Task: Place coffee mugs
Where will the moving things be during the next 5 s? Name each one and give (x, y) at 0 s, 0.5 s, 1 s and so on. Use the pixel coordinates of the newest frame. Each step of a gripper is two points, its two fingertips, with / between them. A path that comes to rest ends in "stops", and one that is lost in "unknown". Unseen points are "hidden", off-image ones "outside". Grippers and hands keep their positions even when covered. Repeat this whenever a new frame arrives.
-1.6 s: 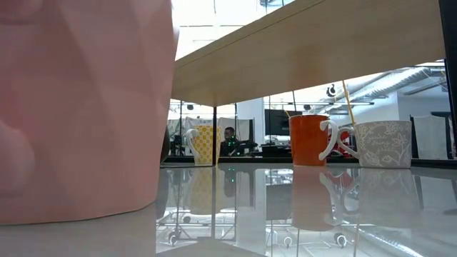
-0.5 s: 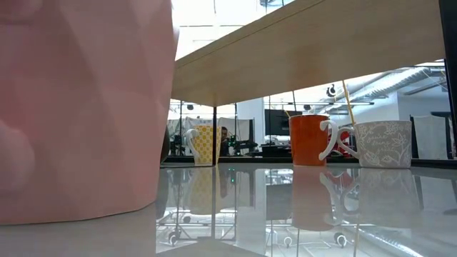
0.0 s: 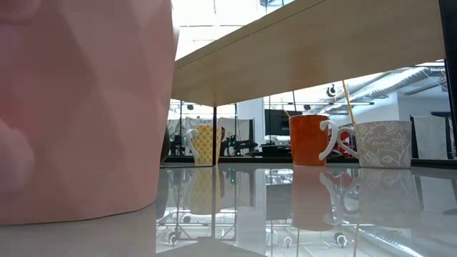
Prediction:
gray floral mug: (381, 144) (381, 144) (381, 144) (381, 144) (381, 144) (381, 144) (382, 144) (381, 138) (372, 105) (364, 74) hidden
black robot gripper: outside outside outside outside (392, 101)/(383, 97) (390, 113)/(384, 110) (388, 125)/(384, 123) (384, 127)/(383, 126) (373, 90)/(372, 89) (366, 59)/(365, 59) outside

